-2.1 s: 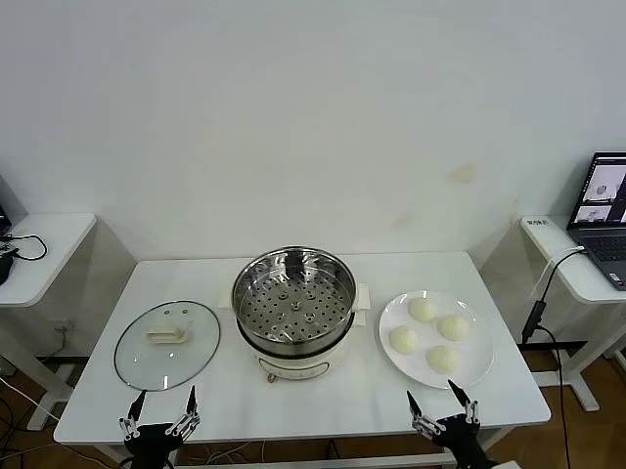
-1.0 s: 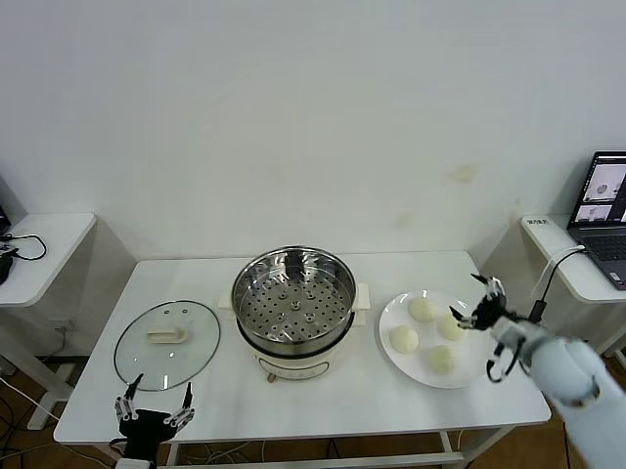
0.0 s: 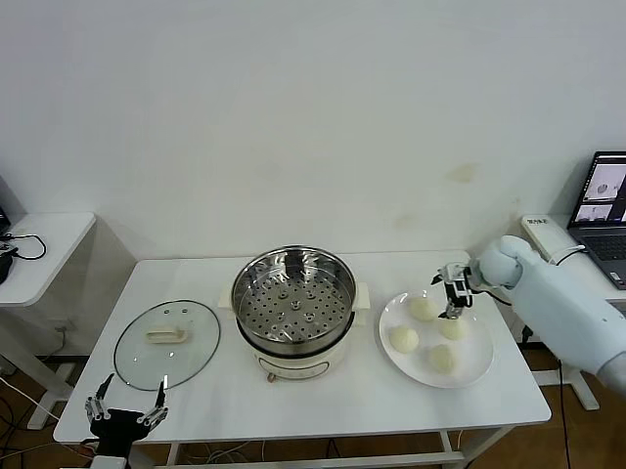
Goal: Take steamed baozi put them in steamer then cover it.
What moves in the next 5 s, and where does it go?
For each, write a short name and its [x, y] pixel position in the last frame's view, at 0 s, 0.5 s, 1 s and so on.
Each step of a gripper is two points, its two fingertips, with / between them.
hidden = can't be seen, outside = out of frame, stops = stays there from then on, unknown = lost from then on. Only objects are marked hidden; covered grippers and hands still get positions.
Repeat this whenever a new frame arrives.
white baozi: [423, 309] [423, 309] [423, 309] [421, 306] [421, 289] [394, 252] [340, 259] [297, 265] [297, 269] stops
robot's left gripper: [116, 375]/[164, 383] [110, 375]/[159, 382] [107, 375]/[157, 382] [108, 374]/[157, 381] [112, 370]/[160, 378] [111, 364]/[159, 372] [101, 364]/[150, 372] [95, 366]/[145, 372] [93, 363]/[143, 369] [94, 362]/[143, 369] [94, 358]/[144, 365]
robot's right gripper: [434, 286]/[438, 317] [430, 293]/[435, 322] [422, 297]/[426, 321] [422, 300]/[426, 321] [423, 281]/[427, 303] [389, 229]/[395, 254] [316, 235]/[329, 258] [288, 258]/[307, 277] [287, 264]/[308, 278] [284, 264]/[312, 282] [292, 243]/[316, 269]

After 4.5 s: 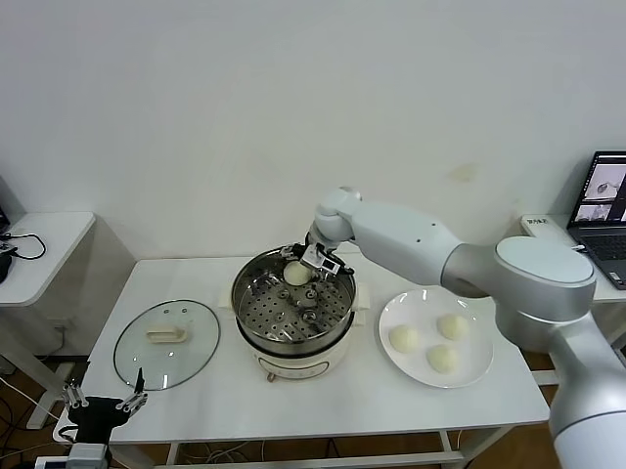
white baozi: [403, 339] [403, 339] [403, 339] [403, 339] [403, 339] [403, 339] [401, 338] [408, 313] [405, 281] [347, 252] [285, 276]
robot's left gripper: [94, 362]/[143, 369] [94, 358]/[144, 365] [101, 344]/[151, 354] [102, 341]/[151, 351] [97, 343]/[146, 353] [94, 344]/[143, 354] [94, 345]/[143, 354] [94, 342]/[143, 352] [96, 337]/[145, 347] [89, 336]/[139, 346] [85, 334]/[135, 343]
robot's right gripper: [284, 264]/[312, 282] [292, 243]/[316, 269] [377, 239]/[393, 274] [427, 286]/[438, 322] [416, 319]/[426, 352] [403, 321]/[412, 352] [400, 326]/[407, 351] [407, 317]/[413, 341] [411, 263]/[416, 289] [343, 237]/[347, 265] [286, 264]/[287, 291]

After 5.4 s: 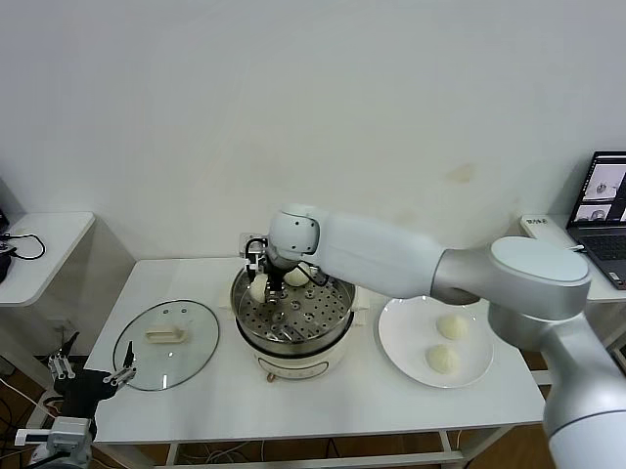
white baozi: [442, 359] [442, 359] [442, 359] [442, 359] [442, 359] [442, 359] [442, 359] [443, 359] [441, 328] [411, 271] [349, 262]
robot's left gripper: [82, 333]/[133, 342] [84, 335]/[134, 344] [85, 333]/[135, 343] [96, 332]/[145, 343] [104, 338]/[152, 349] [100, 342]/[149, 354] [99, 344]/[148, 355] [98, 343]/[147, 354] [99, 340]/[148, 351] [95, 337]/[145, 348] [86, 339]/[137, 349]
robot's right gripper: [268, 275]/[267, 302] [266, 279]/[266, 312] [290, 257]/[294, 292] [377, 259]/[388, 294] [440, 303]/[452, 339] [450, 331]/[462, 365] [446, 343]/[455, 376] [443, 347]/[449, 374] [443, 320]/[448, 346] [416, 258]/[420, 284] [349, 237]/[356, 264]

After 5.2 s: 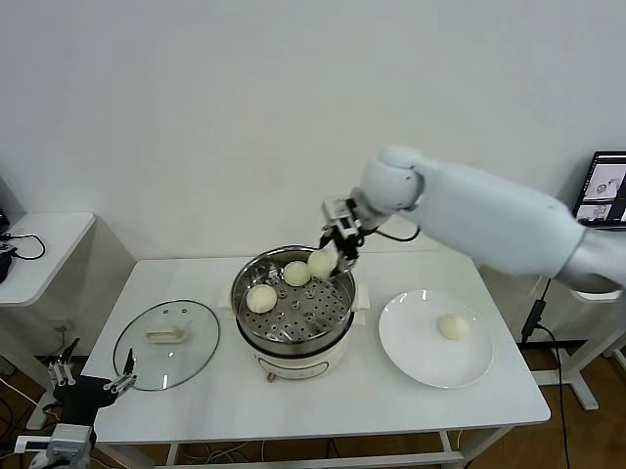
white baozi: [322, 263] [311, 284] [299, 306] [291, 324] stops
robot's left gripper: [82, 339]/[133, 349] [73, 342]/[125, 351] [70, 342]/[123, 350] [69, 343]/[122, 351] [68, 341]/[121, 349] [72, 336]/[124, 345] [83, 329]/[133, 339] [87, 331]/[137, 341] [84, 333]/[135, 344] stops
robot's right gripper: [322, 250]/[331, 276] [294, 289]/[310, 313] [282, 305]/[305, 323] [281, 315]/[307, 331] [280, 304]/[313, 325] [300, 268]/[328, 295] [381, 256]/[398, 289] [439, 284]/[450, 318] [451, 305]/[460, 337] [453, 308]/[459, 339] [454, 316]/[459, 342]

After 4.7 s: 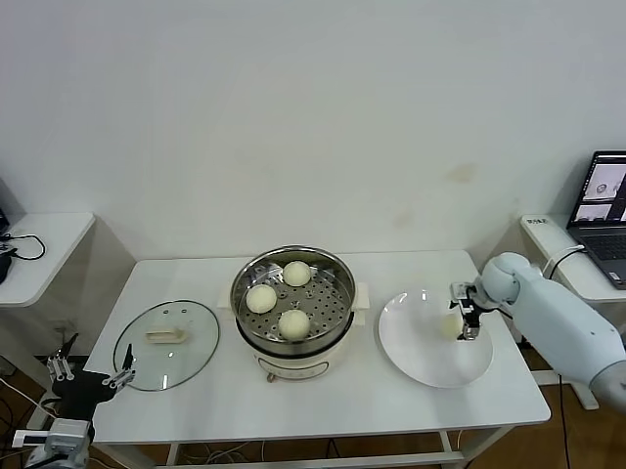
white baozi: [453, 326] [451, 325] [450, 323] [416, 292] [382, 262] [334, 264] [326, 285] [324, 294] stops
robot's left gripper: [81, 334]/[133, 345] [81, 333]/[132, 343] [81, 332]/[133, 342] [82, 329]/[134, 340] [86, 325]/[138, 336] [82, 323]/[133, 334] [82, 321]/[133, 332] stops
robot's right gripper: [453, 309]/[458, 339] [453, 318]/[457, 341] [453, 317]/[456, 337] [450, 289]/[454, 310] [401, 240]/[404, 265] [340, 252]/[343, 277] [326, 278]/[328, 302] [329, 286]/[331, 310] [331, 281]/[333, 311] [331, 265]/[331, 298] [326, 237]/[318, 273]

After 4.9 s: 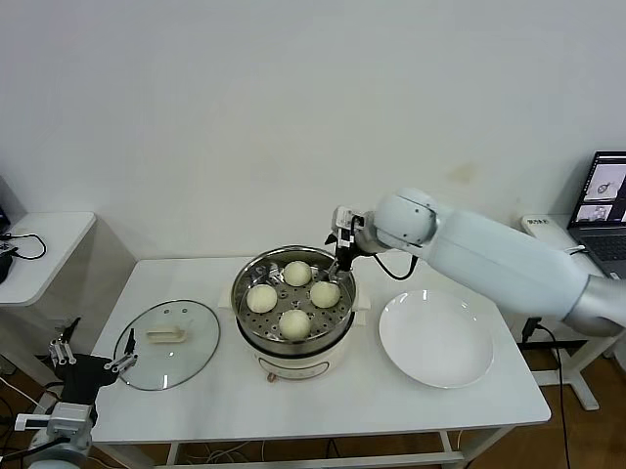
robot's left gripper: [83, 319]/[134, 329] [85, 320]/[137, 327] [86, 319]/[135, 330] [109, 320]/[134, 343] [135, 321]/[144, 345] [152, 315]/[157, 339] [159, 311]/[162, 335] [158, 303]/[160, 327] [156, 299]/[159, 324] [158, 294]/[161, 319] [158, 297]/[161, 317]
robot's right gripper: [329, 245]/[322, 280] [329, 207]/[307, 240] [404, 219]/[366, 238] [507, 293]/[463, 297] [545, 331]/[498, 328] [557, 348]/[510, 343] [562, 356]/[514, 350] [560, 359]/[512, 353] [554, 361]/[507, 355] [550, 363]/[503, 357] [548, 364]/[502, 358]

